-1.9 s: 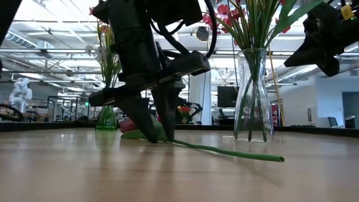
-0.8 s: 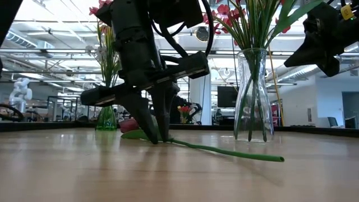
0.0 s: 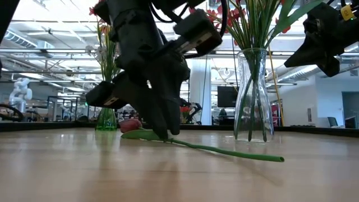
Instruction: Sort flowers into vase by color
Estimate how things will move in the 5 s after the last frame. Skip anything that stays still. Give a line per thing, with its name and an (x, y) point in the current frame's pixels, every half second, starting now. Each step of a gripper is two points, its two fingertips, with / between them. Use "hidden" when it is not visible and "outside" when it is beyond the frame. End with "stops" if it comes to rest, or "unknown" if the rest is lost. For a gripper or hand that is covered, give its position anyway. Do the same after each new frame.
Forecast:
red tulip with green stem: (178, 141) (178, 141) (178, 141) (178, 141) (178, 141) (178, 141) (178, 141) (178, 141) (178, 141) (179, 141) (149, 132)
robot's left gripper: (165, 137)/(174, 132) (171, 136)/(180, 132) (171, 136)/(184, 131) (149, 139)/(170, 130) (162, 101)/(179, 92) (196, 81)/(214, 66) (192, 72)/(211, 56) (166, 92)/(185, 81) (155, 122)/(175, 116) (149, 142)/(169, 137) (145, 145)/(153, 144)
robot's right gripper: (285, 66)/(285, 66) (285, 66)/(285, 66) (286, 66)/(286, 66) (284, 65)/(284, 65) (284, 76)/(284, 76) (285, 74)/(285, 74) (290, 47)/(290, 47) (292, 48)/(292, 48) (292, 48)/(292, 48) (291, 51)/(291, 51) (291, 52)/(291, 52)

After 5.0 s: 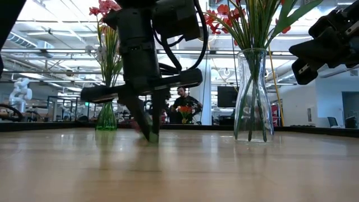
red tulip with green stem: (149, 132) (139, 104) hidden hidden hidden hidden (232, 12) (236, 30) (236, 42) (238, 47) (241, 50)
clear glass vase with red flowers: (254, 96) (254, 96) (254, 96) (254, 96) (254, 96) (254, 96) (253, 96) (248, 96) (246, 96) stops
robot's left gripper: (145, 145)/(153, 144) (161, 97)/(161, 96) outside outside outside outside outside (233, 13)/(233, 11) (233, 24)/(236, 19) (209, 32)/(211, 26) (159, 35)/(159, 33)

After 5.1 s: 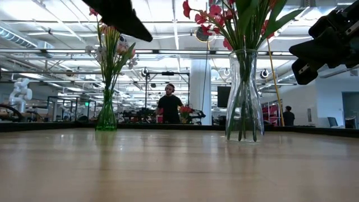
robot's left gripper: (153, 39)/(152, 37) (137, 53)/(136, 49) (108, 55)/(104, 50) (98, 40)/(93, 34) (94, 46)/(89, 39) (93, 53)/(89, 47) stops

